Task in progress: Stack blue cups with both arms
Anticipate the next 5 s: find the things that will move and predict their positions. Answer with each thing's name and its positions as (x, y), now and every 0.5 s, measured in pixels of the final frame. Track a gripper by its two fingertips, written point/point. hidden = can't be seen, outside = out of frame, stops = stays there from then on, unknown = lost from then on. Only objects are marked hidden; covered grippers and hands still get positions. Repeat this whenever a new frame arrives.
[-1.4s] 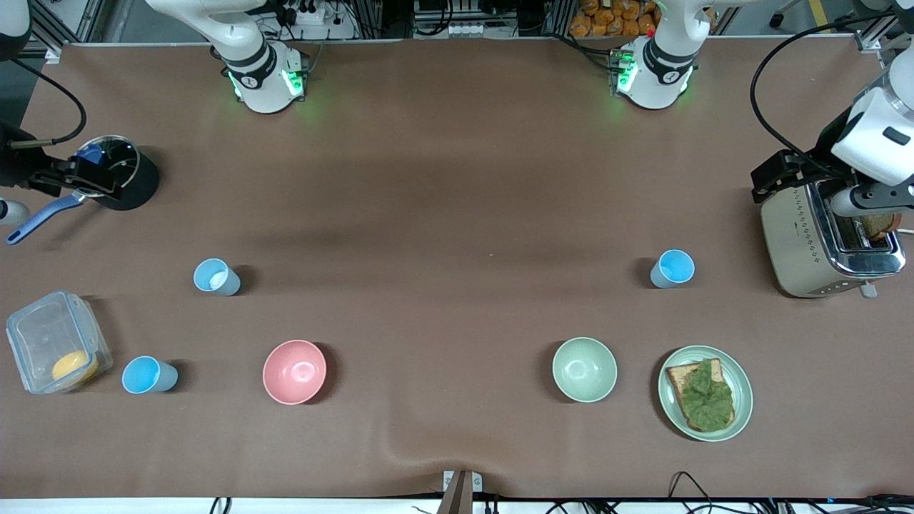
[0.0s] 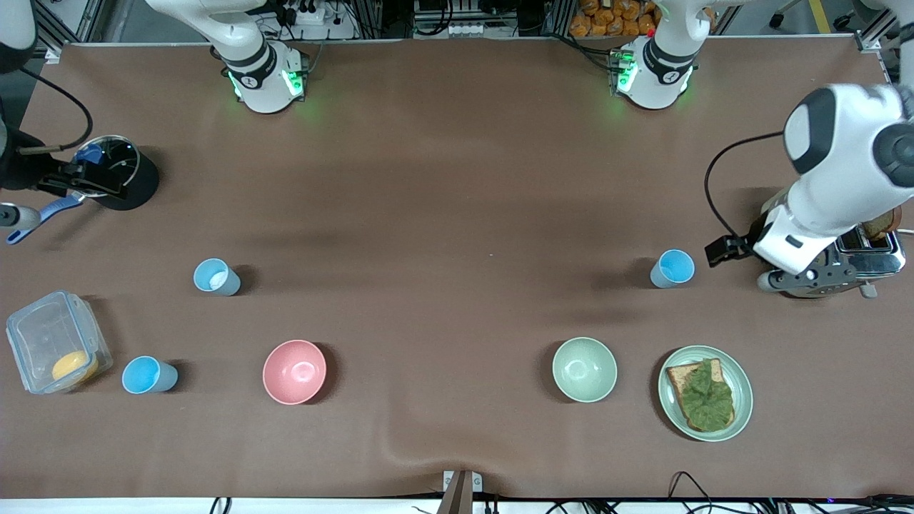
light blue cup: (217, 277) (217, 277) (217, 277) (217, 277) (219, 278) (228, 277) (277, 266) hidden (417, 257) stops
blue cup: (673, 268) (673, 268) (673, 268) (673, 268) (673, 273) (677, 276) (660, 271) (646, 255) (646, 230) (604, 222) (520, 221)
robot's left gripper: (712, 263)/(759, 258) (694, 269)/(735, 266) (679, 269)/(717, 266) (671, 270)/(701, 268) (676, 274)/(678, 274) (691, 279)/(692, 279) (673, 273)/(675, 272) (656, 264)/(657, 264) (665, 230)/(667, 230) (630, 224)/(632, 223) (540, 213)/(541, 213)
robot's right gripper: (69, 192)/(124, 194) (108, 218)/(158, 218) (171, 262)/(213, 260) (197, 272)/(237, 270) (213, 270)/(245, 268) (233, 274)/(234, 274) (266, 264)/(266, 264) (369, 247)/(370, 247) (419, 254)/(419, 254) (413, 255)/(436, 261) (335, 258)/(376, 272)

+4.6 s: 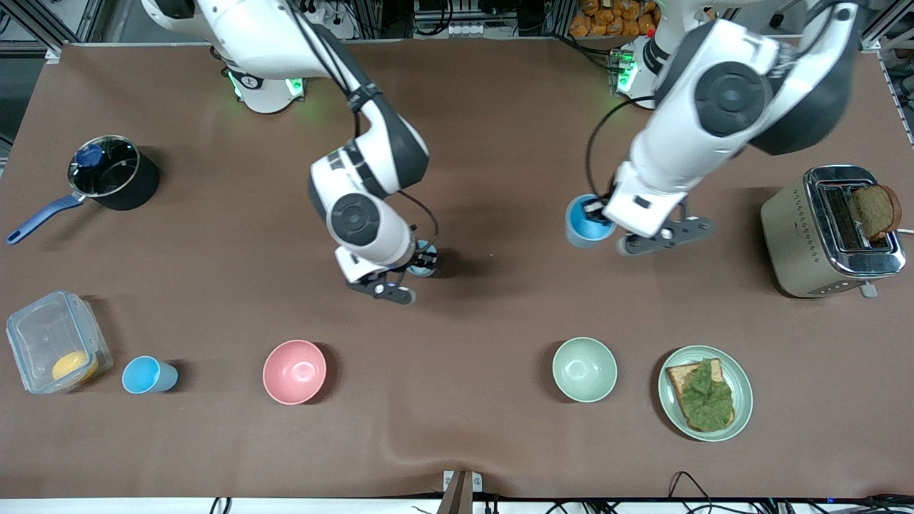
blue cup: (588, 221) (493, 221) (433, 237) (422, 244) stops
robot's left gripper: (606, 221)/(607, 221) (508, 219)/(509, 218) (444, 233)/(446, 232) (429, 238)/(430, 238) (429, 243)/(432, 242) (440, 267)/(473, 257) (614, 273)/(661, 252) (714, 245)/(771, 231) (739, 230)/(798, 221) (745, 207)/(802, 200) (744, 194)/(802, 190)
robot's right gripper: (400, 255)/(432, 263) (300, 256)/(343, 269) (181, 260)/(227, 266) (73, 210)/(123, 215) (62, 199)/(115, 203) (54, 194)/(109, 197) (51, 201)/(106, 204) stops

